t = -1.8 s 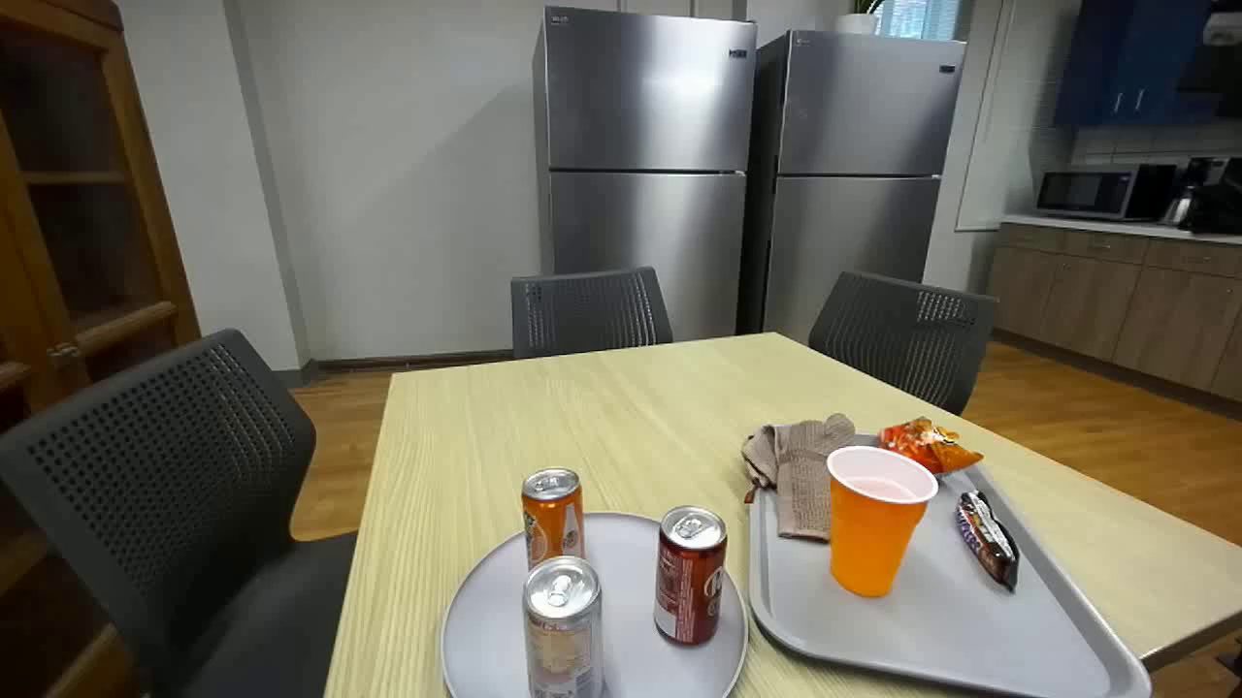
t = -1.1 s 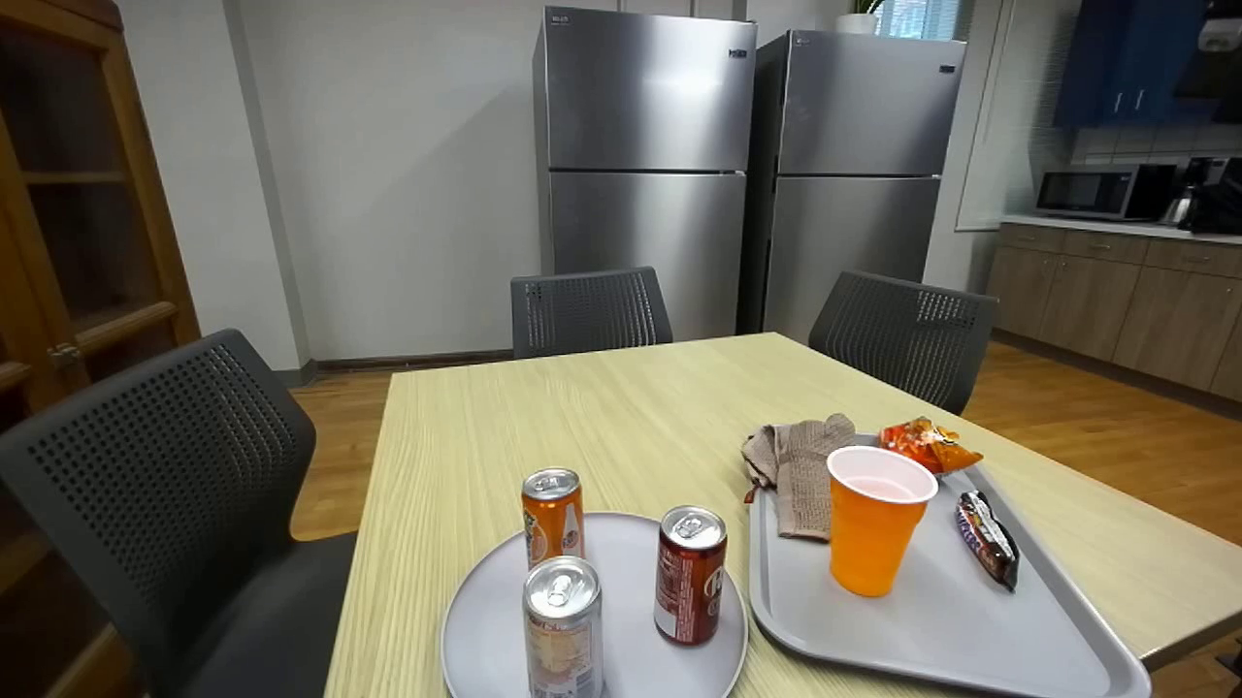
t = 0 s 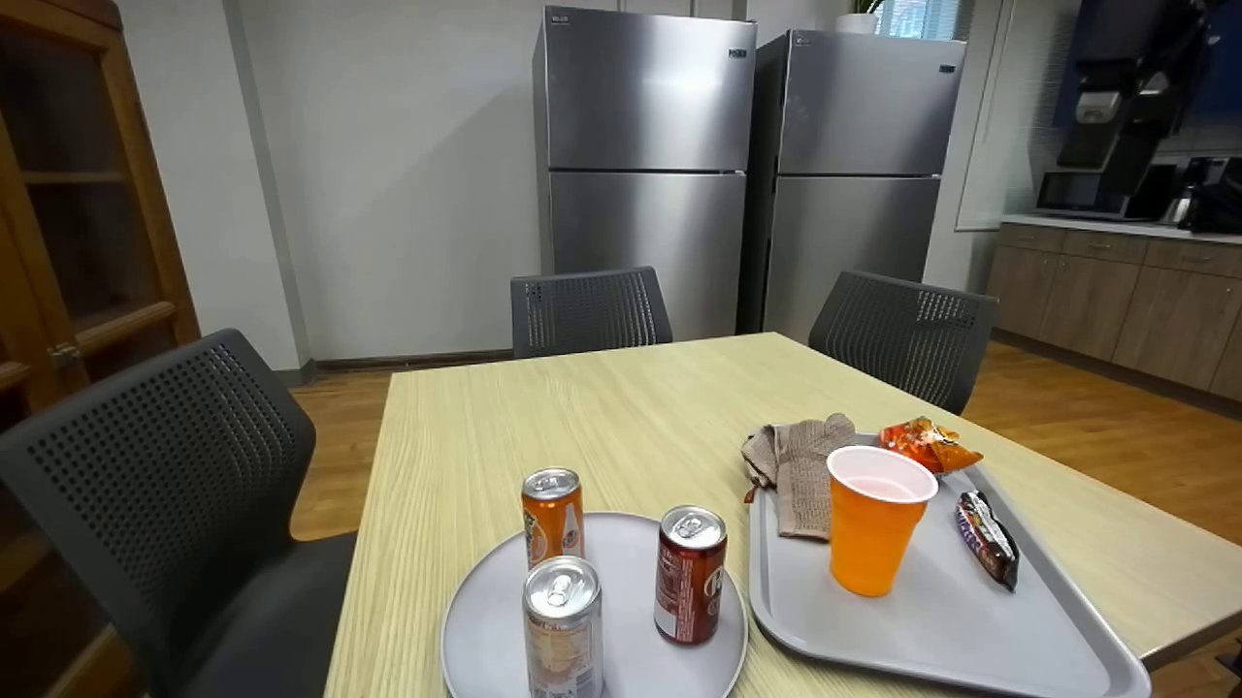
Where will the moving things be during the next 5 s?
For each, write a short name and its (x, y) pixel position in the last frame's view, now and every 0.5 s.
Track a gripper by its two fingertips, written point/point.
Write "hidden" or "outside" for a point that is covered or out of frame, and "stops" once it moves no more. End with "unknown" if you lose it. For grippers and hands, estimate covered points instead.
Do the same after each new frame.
gripper: (1109, 192)/(1083, 170) (1082, 238)/(1054, 226) (1050, 275)/(1005, 270) (1008, 301)/(952, 305) (985, 334)/(926, 342) (961, 358)/(899, 369) (936, 388)/(873, 401) (913, 406)/(849, 415) (885, 411)/(821, 416) (861, 423)/(797, 424) (843, 434)/(779, 431)

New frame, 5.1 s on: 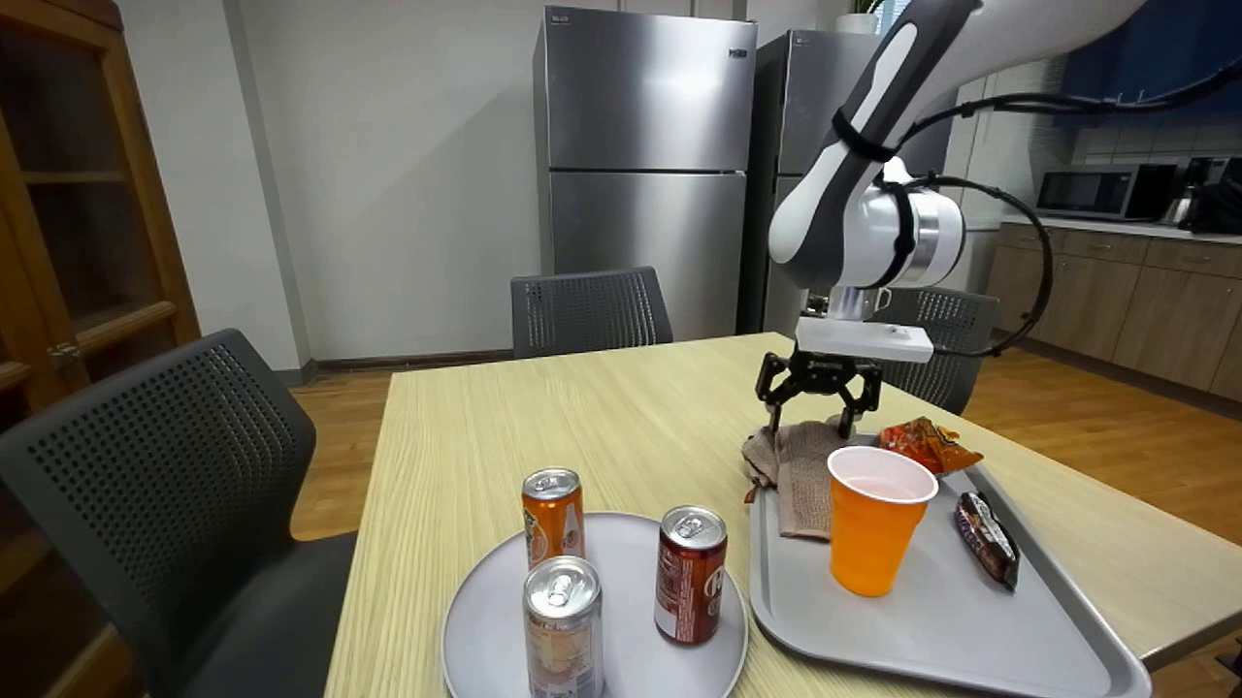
brown cloth towel: (801, 469) (802, 469) (803, 471) (805, 470) (807, 470) (809, 467) (809, 428) (782, 405) (728, 383) (684, 362) (679, 377)
gripper: (841, 436)/(777, 432) (843, 442)/(779, 438) (853, 449)/(789, 446) (852, 460)/(798, 458) (834, 466)/(818, 466) (835, 448)/(830, 448) (832, 396)/(826, 395) (794, 369)/(789, 369) (736, 344)/(731, 343) (687, 317)/(681, 316) (684, 331)/(678, 331)

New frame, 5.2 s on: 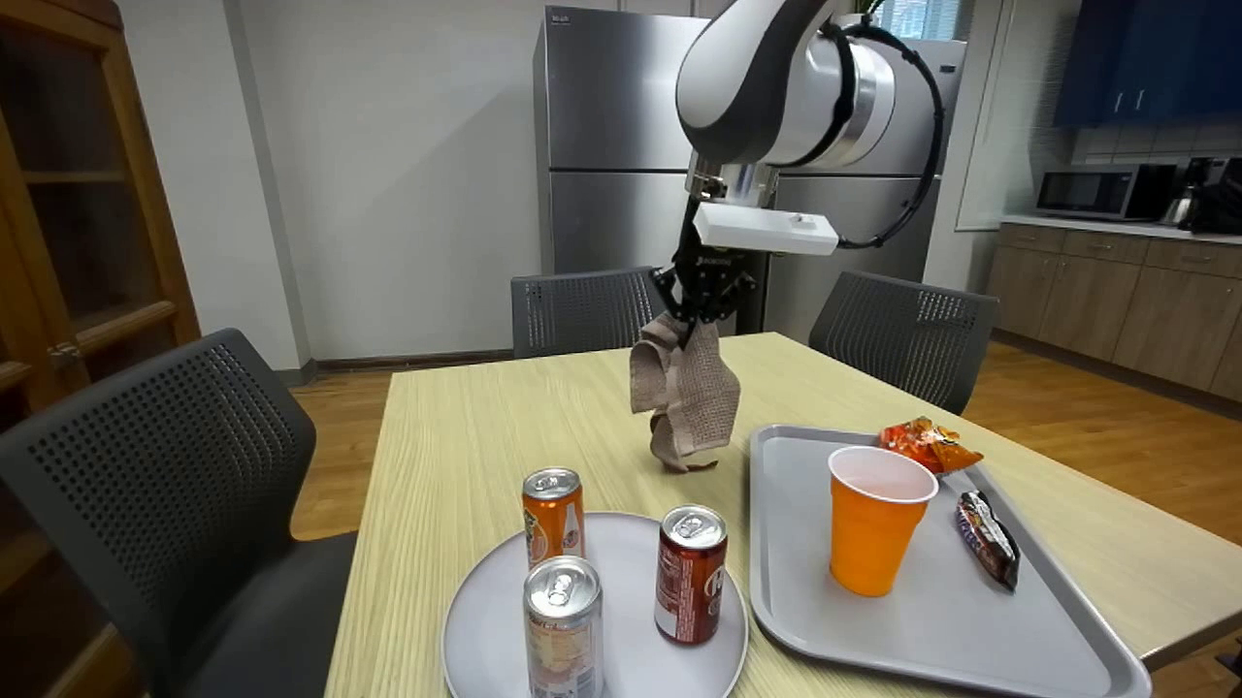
brown cloth towel: (685, 390) (683, 408) (681, 427) (680, 443) (682, 447) stops
gripper: (691, 349)/(686, 349) (693, 389)/(687, 390) (686, 402)/(681, 403) (695, 398)/(669, 403) (726, 366)/(670, 375) (771, 349)/(710, 356) (808, 345)/(745, 353) (841, 341)/(776, 349) (835, 344)/(765, 353) (818, 351)/(739, 361) (840, 375)/(753, 388)

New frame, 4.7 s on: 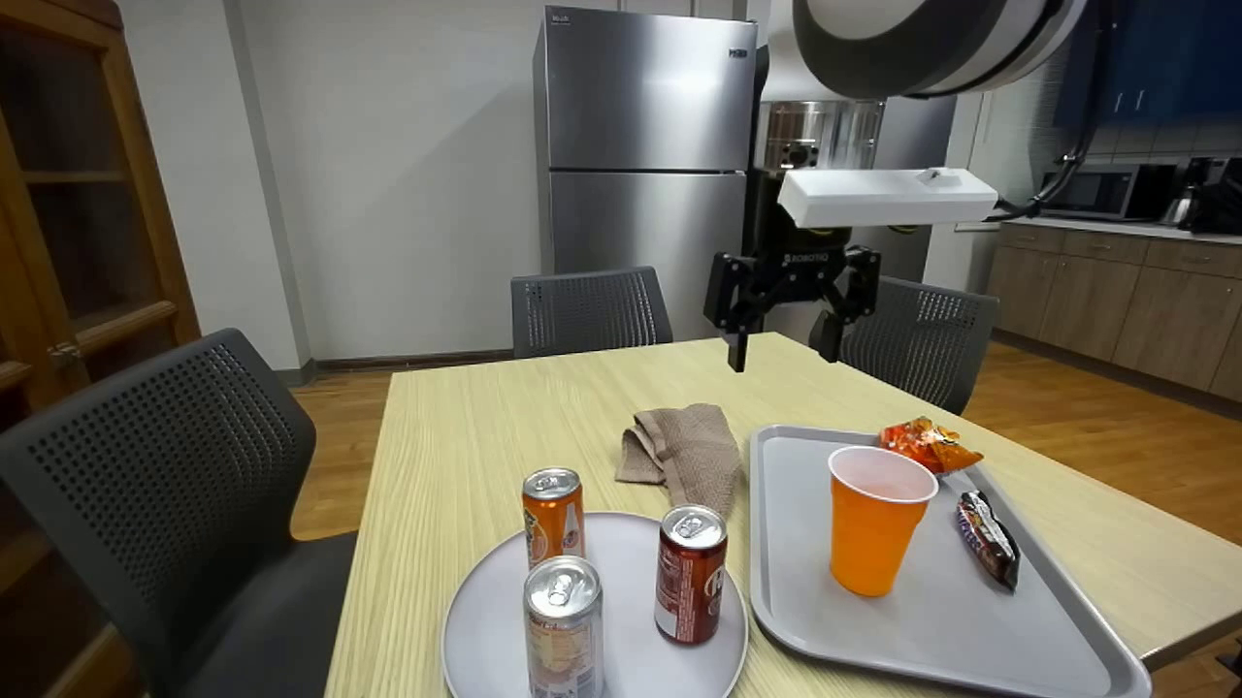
orange plastic cup: (875, 518) (875, 518) (875, 518) (875, 518) (875, 518) (875, 518) (875, 518) (872, 519) (870, 476) (868, 407) (883, 370)
gripper: (822, 357)/(740, 368) (853, 388)/(764, 403) (881, 427)/(788, 443) (902, 451)/(805, 463) (896, 463)/(801, 471) (891, 478)/(798, 483) (865, 495)/(801, 498) (830, 498)/(820, 498) (831, 463)/(827, 463) (827, 380)/(823, 380) (847, 339)/(843, 339)

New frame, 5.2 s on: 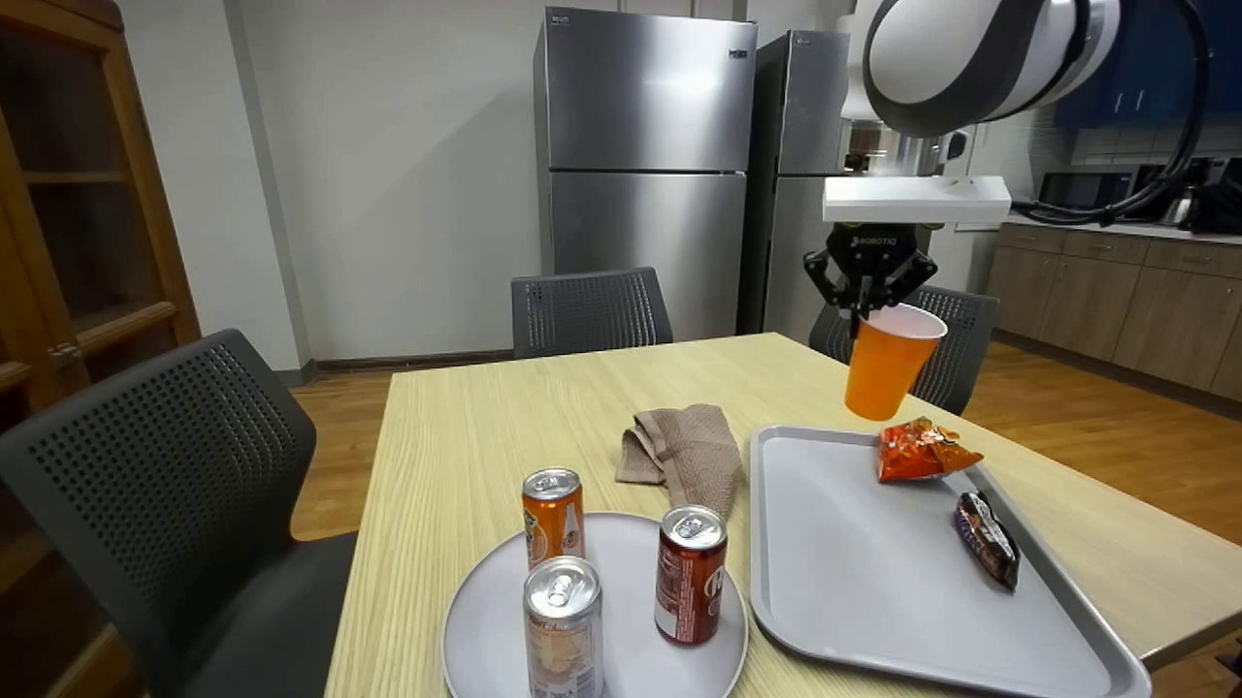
orange plastic cup: (891, 359) (877, 360) (844, 355) (822, 355) (806, 353) (793, 353) (792, 353) (790, 351) (785, 349) (789, 364) (795, 373)
gripper: (856, 336)/(852, 336) (849, 341)/(845, 340) (819, 335)/(817, 335) (799, 337)/(796, 337) (783, 336)/(780, 336) (769, 337)/(767, 337) (769, 337)/(766, 337) (767, 335)/(764, 336) (763, 335)/(760, 335) (762, 339)/(759, 339) (777, 370)/(774, 370)

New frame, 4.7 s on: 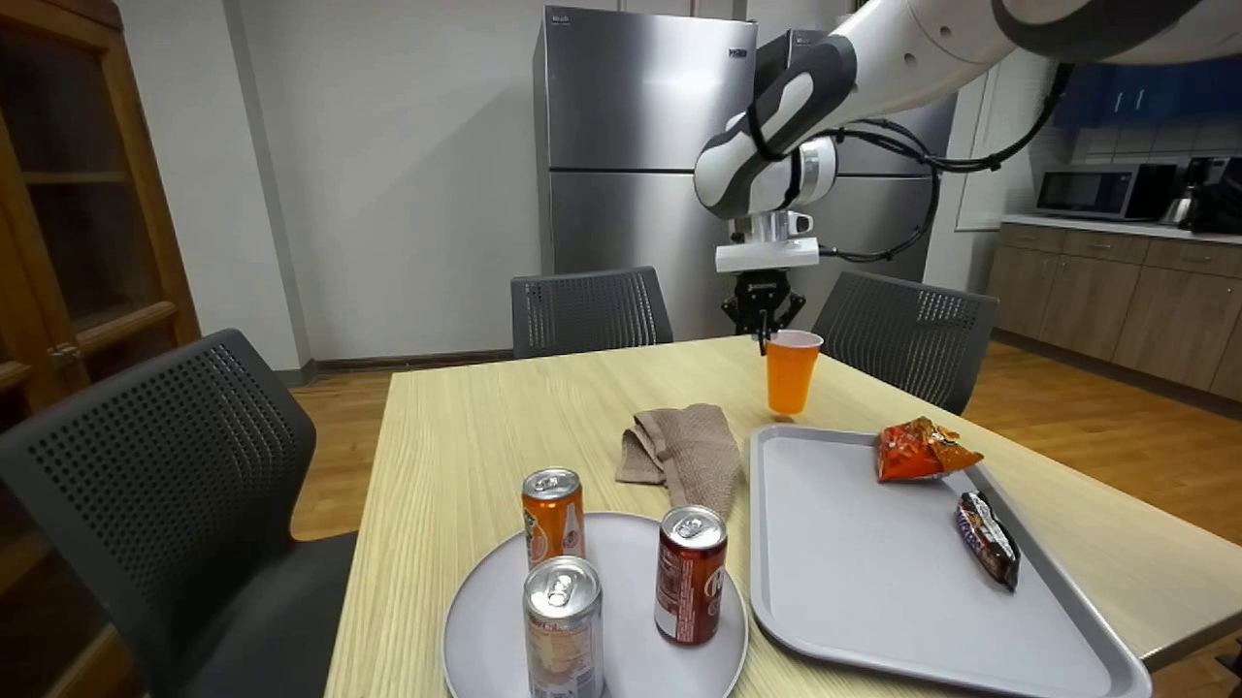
gripper: (768, 356)/(766, 356) (779, 370)/(776, 370) (799, 369)/(771, 369) (827, 328)/(768, 328) (859, 305)/(796, 305) (919, 315)/(849, 316) (960, 352)/(885, 353) (971, 375)/(896, 375) (986, 399)/(909, 396) (979, 420)/(903, 416) (963, 425)/(891, 420)

